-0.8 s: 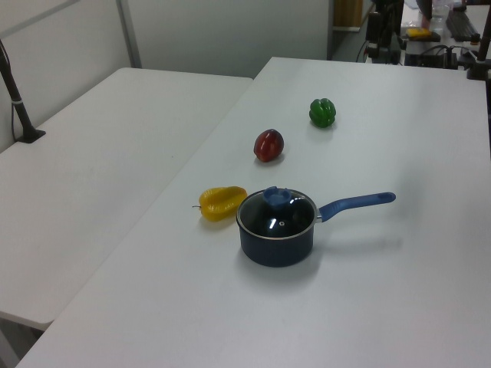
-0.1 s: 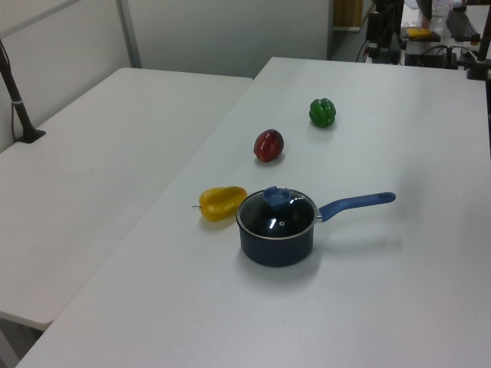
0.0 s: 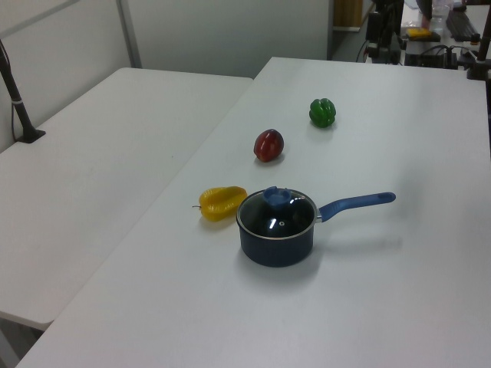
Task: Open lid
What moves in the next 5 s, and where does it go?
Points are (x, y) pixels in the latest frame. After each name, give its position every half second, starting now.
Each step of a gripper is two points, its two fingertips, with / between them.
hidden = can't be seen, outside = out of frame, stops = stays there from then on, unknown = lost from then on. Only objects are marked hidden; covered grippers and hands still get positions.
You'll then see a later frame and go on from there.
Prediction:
glass lid with blue knob: (276, 213) (276, 213) (276, 213) (276, 213) (276, 213) (276, 213) (276, 213) (276, 213) (276, 212) (274, 205) (281, 170)
gripper: (384, 46)/(372, 58) (372, 45)/(362, 57) (336, 77)/(329, 93) (298, 137)/(290, 156) (284, 170)/(272, 193) (286, 182)/(274, 205) (285, 187)/(275, 207) (285, 188)/(275, 208) (283, 191)/(275, 207) (280, 185)/(272, 200) (285, 154)/(276, 168)

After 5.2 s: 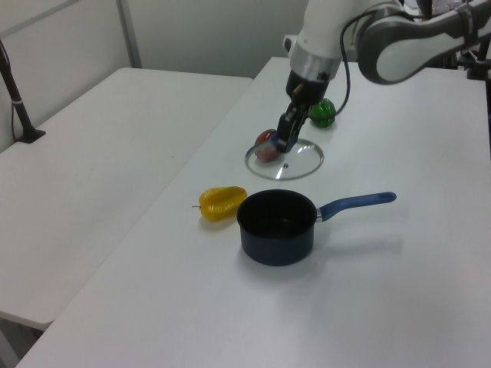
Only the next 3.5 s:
glass lid with blue knob: (284, 158) (317, 140) (330, 141) (323, 152) stops
gripper: (291, 138)/(281, 150) (324, 123)/(312, 133) (335, 128)/(324, 137) (330, 138)/(319, 147) (332, 137)/(318, 148) (331, 125)/(312, 139) (341, 83)/(323, 97) (382, 51)/(372, 65)

